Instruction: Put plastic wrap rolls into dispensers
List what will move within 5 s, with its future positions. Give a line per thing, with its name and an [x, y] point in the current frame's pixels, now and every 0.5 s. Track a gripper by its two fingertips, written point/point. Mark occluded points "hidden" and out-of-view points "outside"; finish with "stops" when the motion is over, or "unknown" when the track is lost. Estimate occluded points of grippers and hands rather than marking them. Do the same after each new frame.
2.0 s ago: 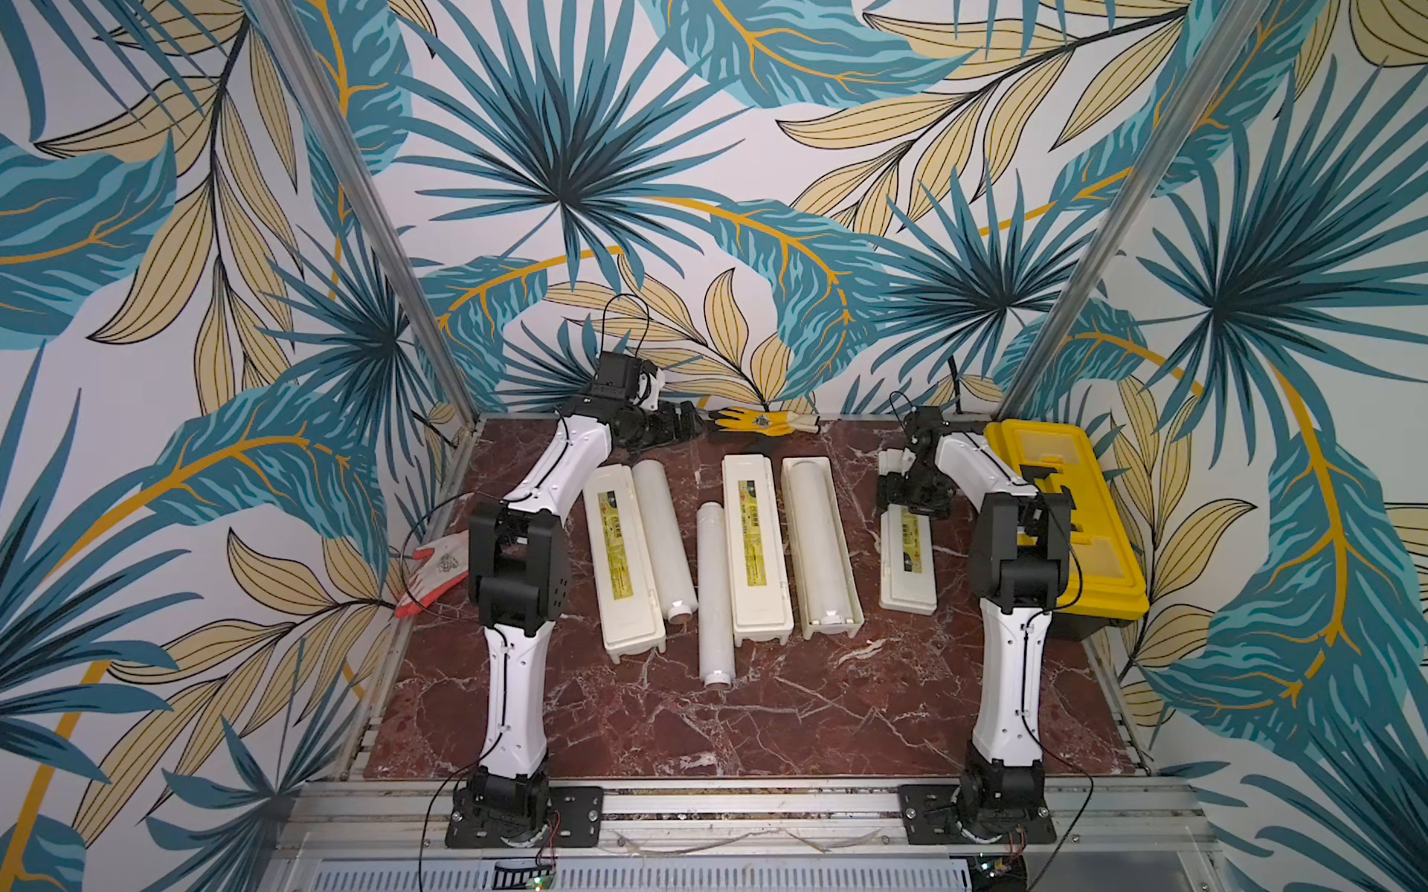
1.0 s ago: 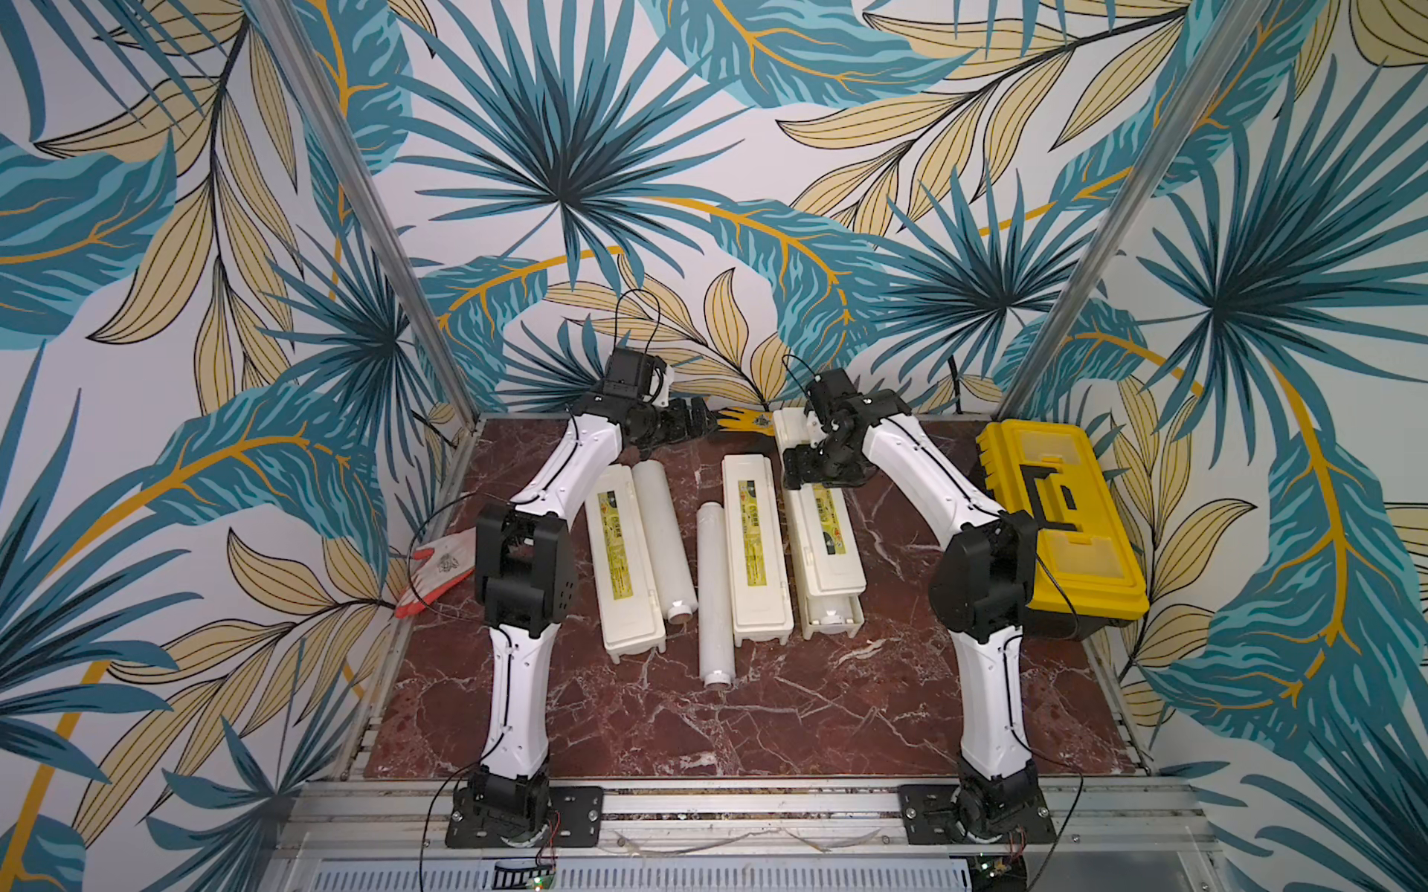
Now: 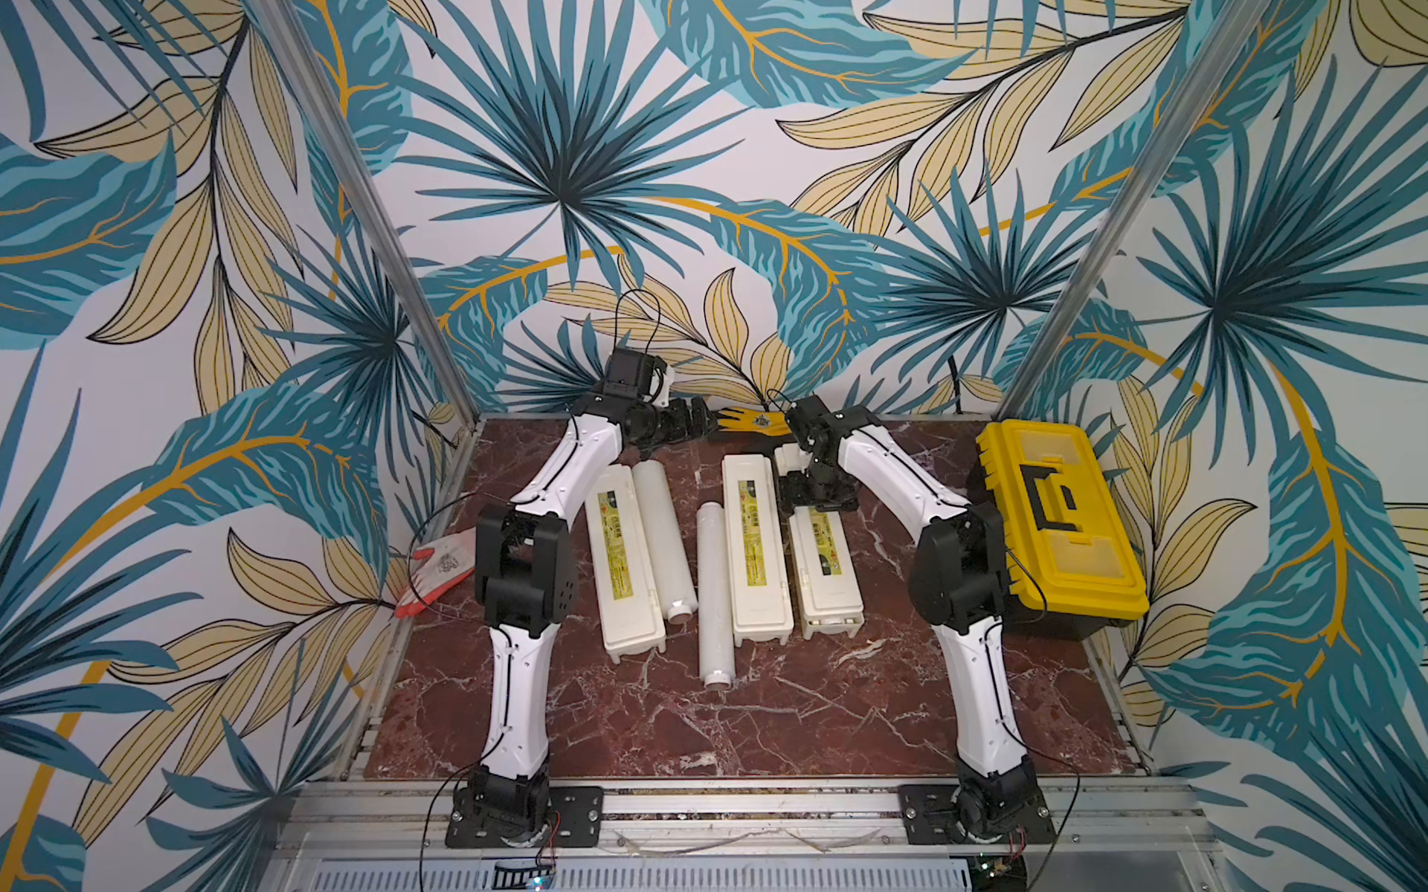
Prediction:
cream dispenser lid with yellow label: [819, 529] [825, 533] [841, 534] [849, 537] [850, 534] [854, 538] [853, 541] [854, 541] [857, 540] stops
cream dispenser base tray: [819, 546] [822, 546] [838, 547] [846, 550] stops
left gripper: [707, 430]/[705, 415] [707, 430]/[705, 415] [710, 432]/[708, 416] [726, 438]/[724, 421] [730, 439]/[727, 421] [730, 439]/[727, 421] [731, 439]/[729, 421] [733, 441]/[732, 423] [737, 442]/[737, 425] [747, 445]/[747, 427] [760, 450]/[760, 434]
right gripper: [785, 508]/[848, 506] [789, 512]/[852, 510] [807, 512]/[870, 510] [815, 516]/[877, 516] [818, 514]/[881, 516] [822, 520]/[885, 522] [822, 524]/[884, 526] [821, 525]/[885, 526] [824, 525]/[888, 525] [834, 524]/[895, 524] [837, 519]/[897, 524]

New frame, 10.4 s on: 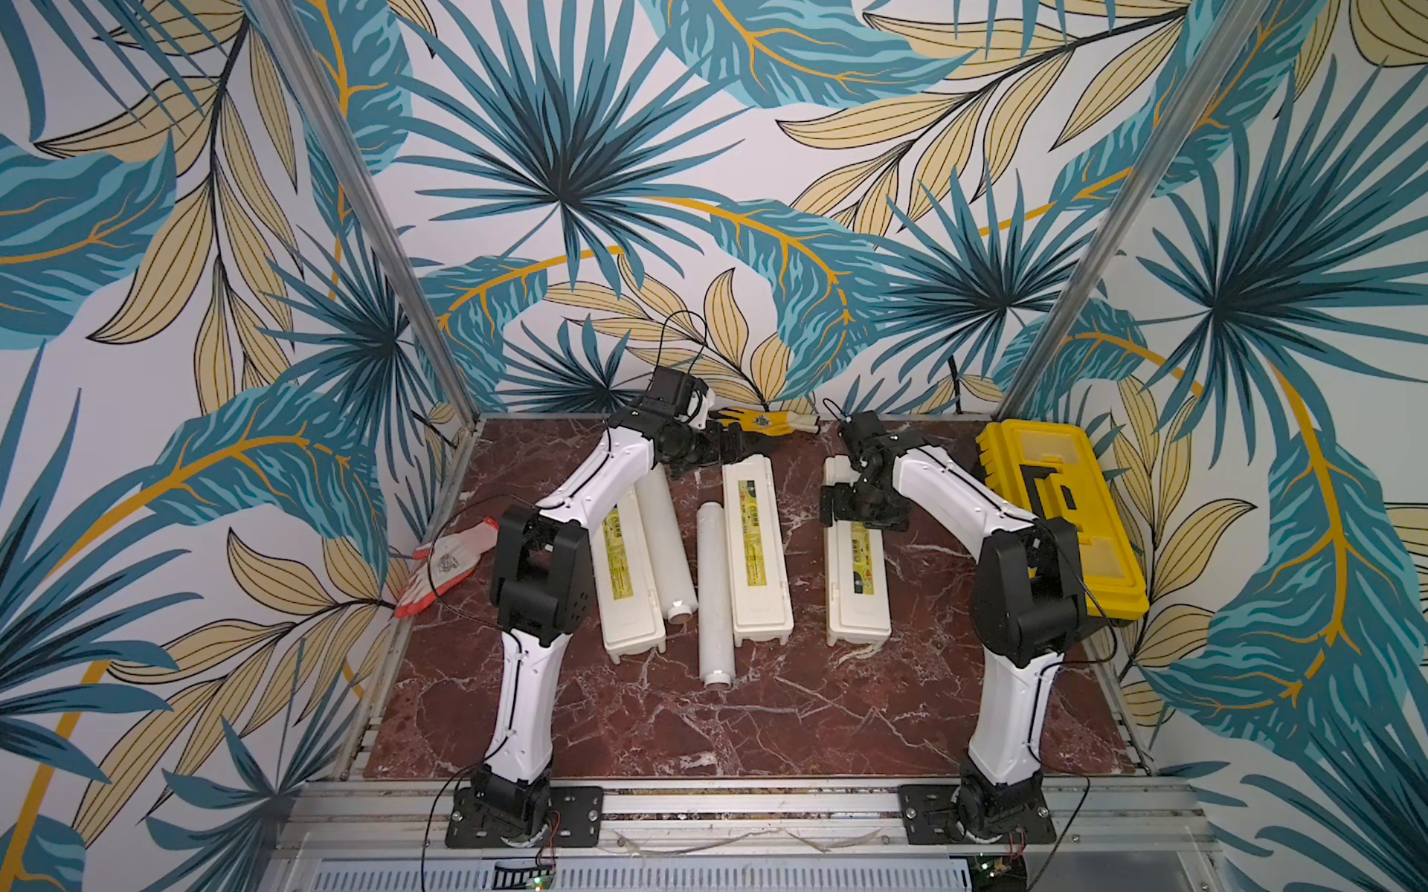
left gripper: [743, 457]/[743, 439] [780, 474]/[780, 457] [799, 483]/[799, 467] [803, 493]/[803, 477] [806, 502]/[806, 486] [811, 522]/[811, 506] [817, 562]/[817, 545] [821, 593]/[823, 575] [830, 614]/[833, 596] stops
right gripper: [826, 522]/[888, 524] [826, 522]/[888, 523] [830, 522]/[892, 520] [832, 522]/[895, 520] [834, 519]/[895, 517] [841, 517]/[876, 507] [847, 553]/[873, 545] [850, 573]/[875, 573] [850, 577]/[875, 577] [857, 579]/[882, 579] [857, 587]/[884, 587]

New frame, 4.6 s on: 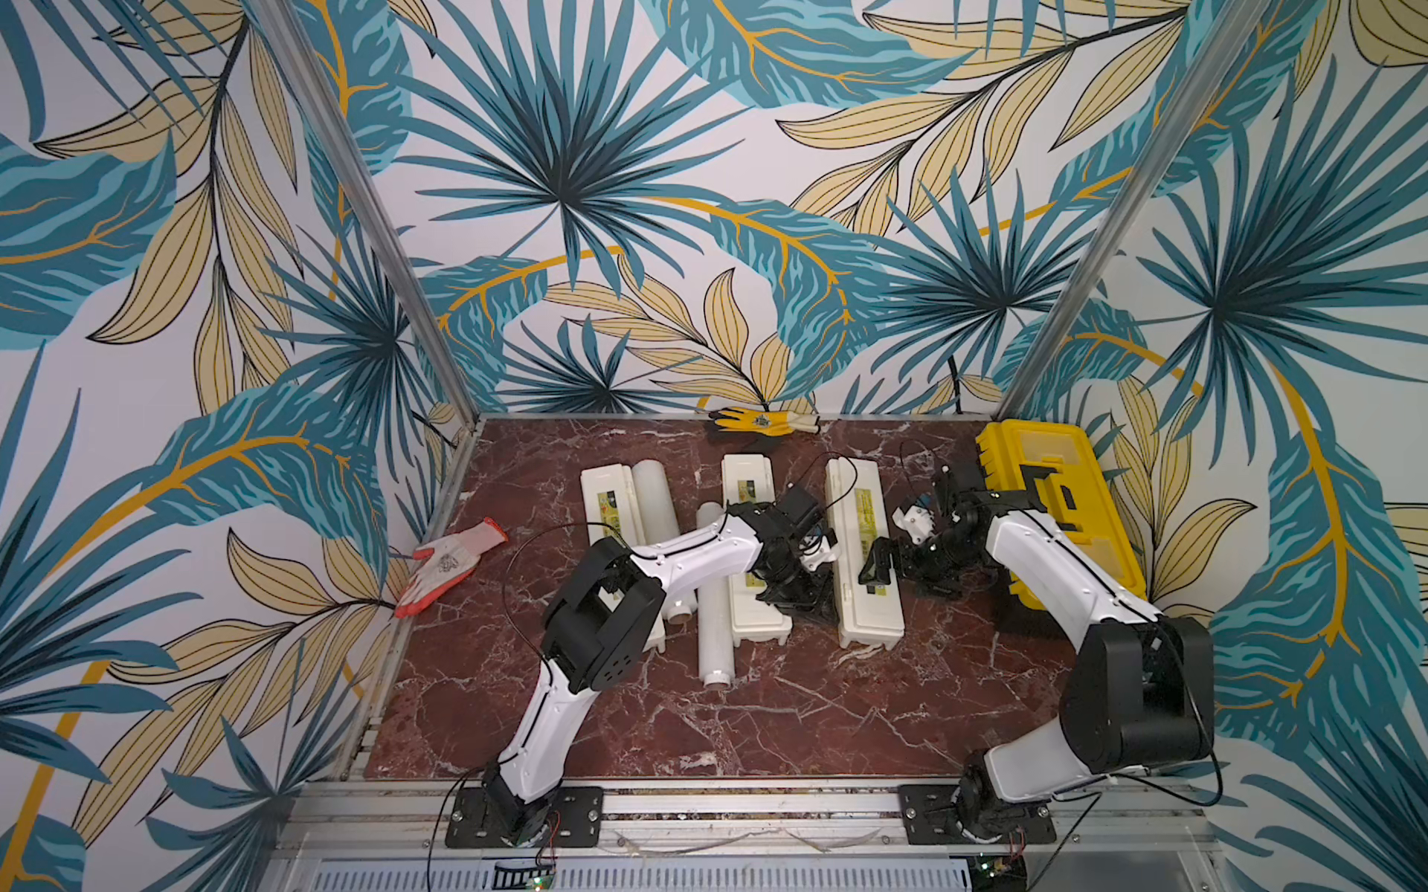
cream dispenser with yellow label: [756, 546] [754, 546] [754, 546] [750, 544] [740, 537] [727, 531] stops
white plastic wrap roll: [714, 591] [712, 591] [712, 591] [707, 591] [696, 591] [685, 591] stops
left gripper: [837, 620]/[839, 602] [835, 624]/[837, 604] [837, 624]/[840, 606] [837, 621]/[839, 603] [832, 612]/[834, 594] [825, 602]/[826, 584] [830, 599]/[830, 584] [830, 596]/[830, 580] [830, 585]/[831, 570] [830, 575]/[832, 560] [818, 566]/[821, 549]
right gripper: [859, 580]/[884, 580] [857, 589]/[884, 589] [858, 593]/[885, 592] [858, 593]/[884, 591] [854, 588]/[879, 586] [847, 580]/[871, 578] [850, 570]/[875, 568] [849, 563]/[874, 561] [845, 543]/[871, 543] [840, 523]/[868, 525] [832, 518]/[869, 523]

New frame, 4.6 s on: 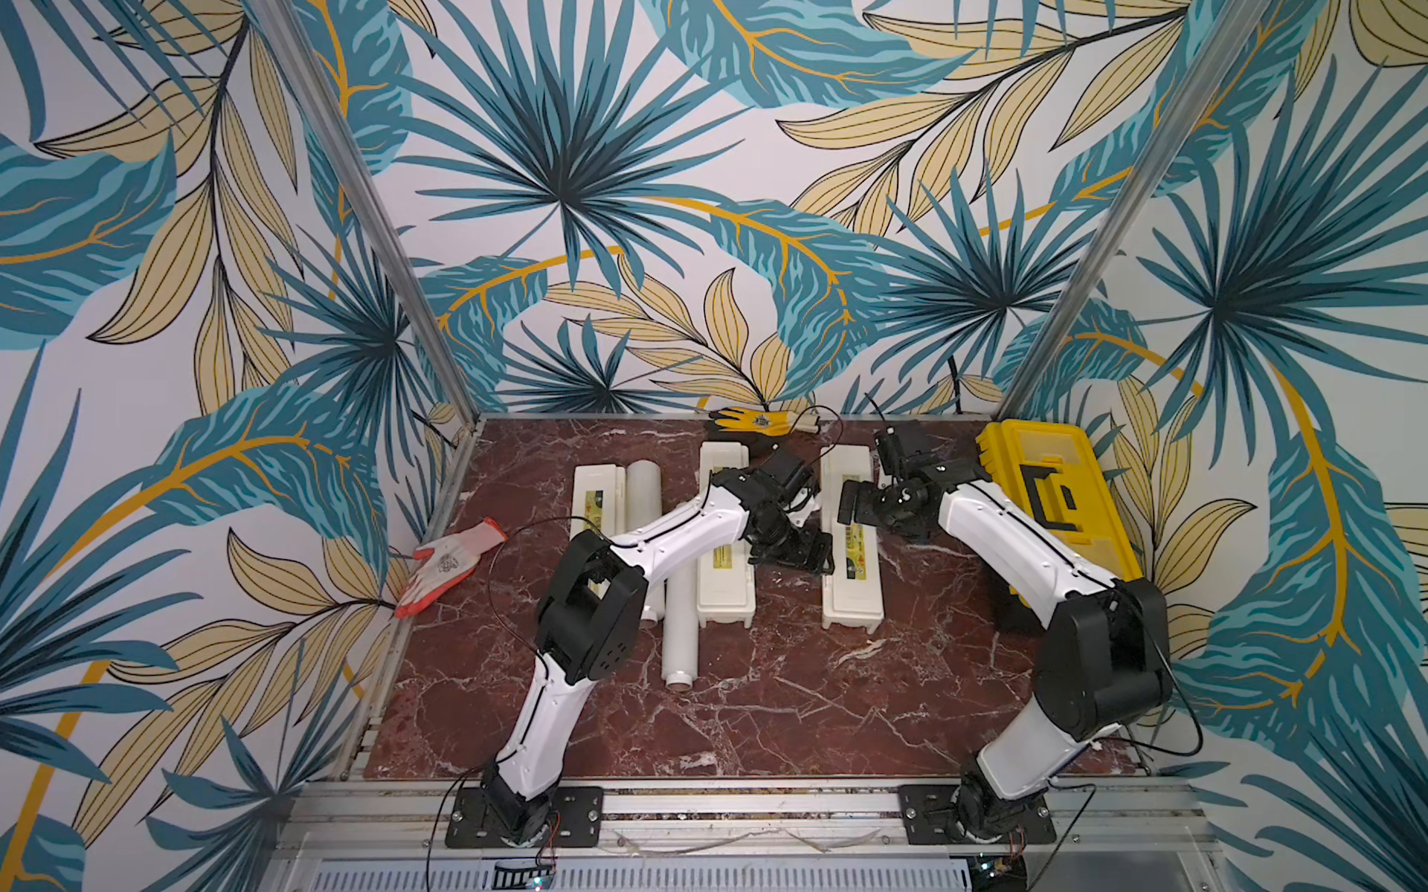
left gripper: [830, 573]/[832, 557] [815, 564]/[818, 546] [800, 555]/[804, 535] [785, 544]/[790, 524] stops
right gripper: [839, 520]/[868, 522] [830, 518]/[870, 523] [820, 516]/[872, 524] [814, 515]/[872, 524] [808, 520]/[872, 524] [808, 522]/[872, 526] [812, 517]/[876, 524] [823, 510]/[886, 517] stops

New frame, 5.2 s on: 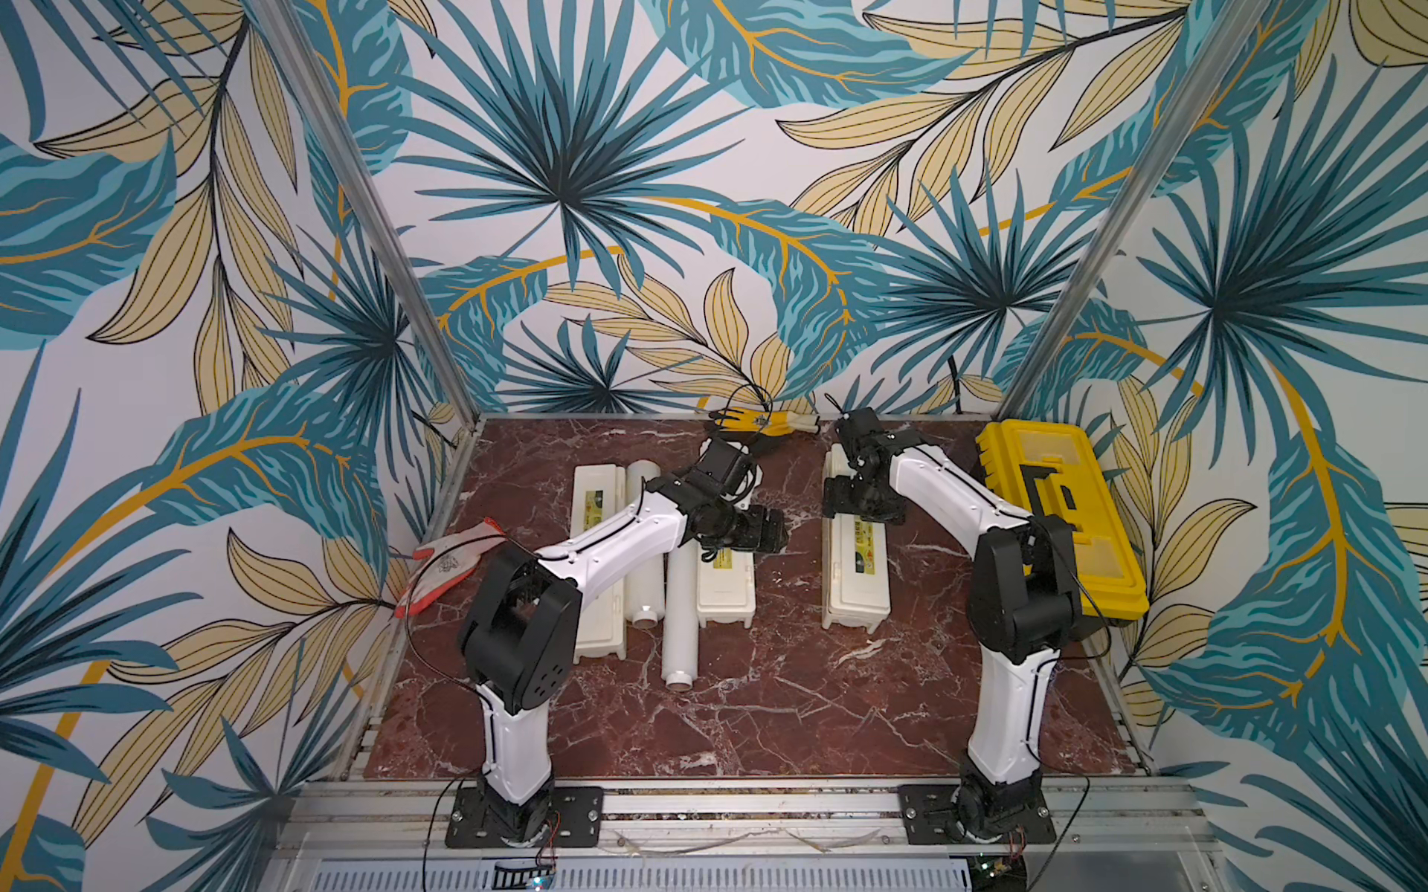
left gripper: [781, 551]/[785, 531] [783, 549]/[786, 529] [784, 548]/[787, 528] [786, 546]/[788, 526] [789, 546]/[791, 526] [791, 546]/[793, 526] [804, 551]/[805, 533] [824, 558]/[822, 544] [837, 559]/[837, 548] stops
right gripper: [826, 513]/[890, 520] [825, 514]/[890, 520] [824, 514]/[890, 521] [824, 514]/[890, 521] [826, 511]/[890, 520] [828, 512]/[890, 520] [843, 513]/[887, 513] [864, 513]/[882, 502] [848, 528]/[871, 526] [841, 535]/[866, 533] [843, 538]/[867, 537]

